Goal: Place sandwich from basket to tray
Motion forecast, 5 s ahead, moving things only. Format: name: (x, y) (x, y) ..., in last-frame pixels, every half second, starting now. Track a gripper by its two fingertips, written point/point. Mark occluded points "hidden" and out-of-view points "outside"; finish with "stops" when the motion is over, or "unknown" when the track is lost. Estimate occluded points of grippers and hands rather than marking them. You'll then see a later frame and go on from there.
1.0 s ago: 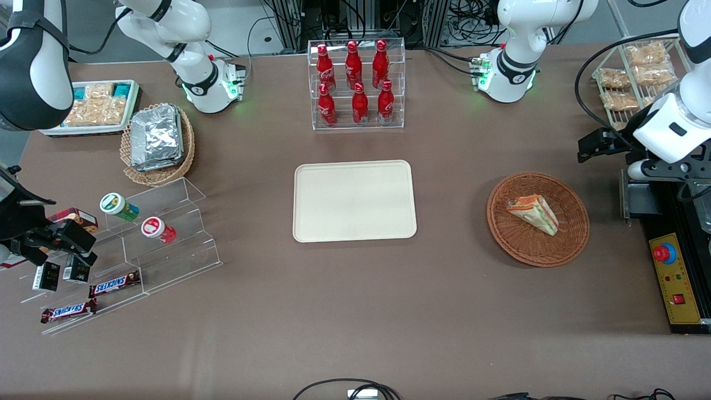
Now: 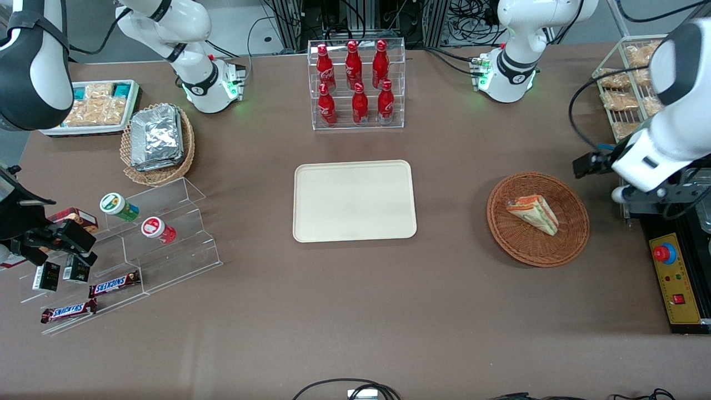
wrapped triangular sandwich: (534, 213) (534, 213) (534, 213) (534, 213) (534, 213) (535, 214) (537, 213) (524, 210) (486, 206) (445, 206) (404, 192)
gripper: (578, 175)/(621, 174) (550, 199)/(583, 189) (538, 211)/(564, 194) (529, 218)/(549, 199) (524, 220)/(543, 200) (531, 216)/(539, 208) (536, 215)/(540, 210) (534, 210)/(539, 205) (489, 204)/(496, 201) (440, 194)/(447, 193) (397, 182)/(403, 183)

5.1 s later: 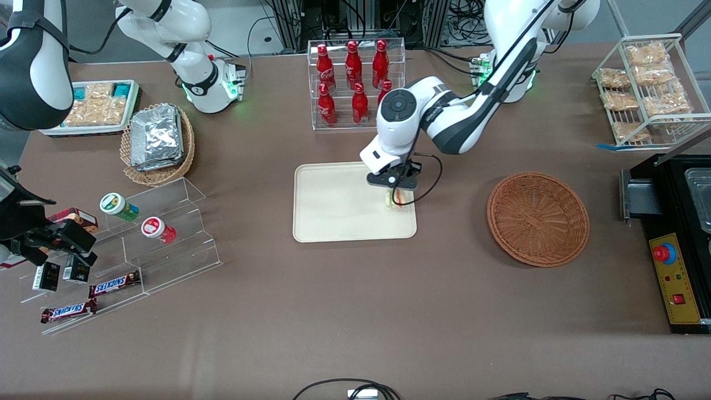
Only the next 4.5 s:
gripper: (392, 179)/(398, 180) (385, 178)/(391, 179) (382, 183)/(387, 184) (372, 182)/(396, 186) (369, 195)/(399, 196) (395, 218)/(427, 212) (441, 236)/(474, 223) (486, 234)/(521, 220) (559, 210)/(601, 200) (579, 169)/(626, 170)

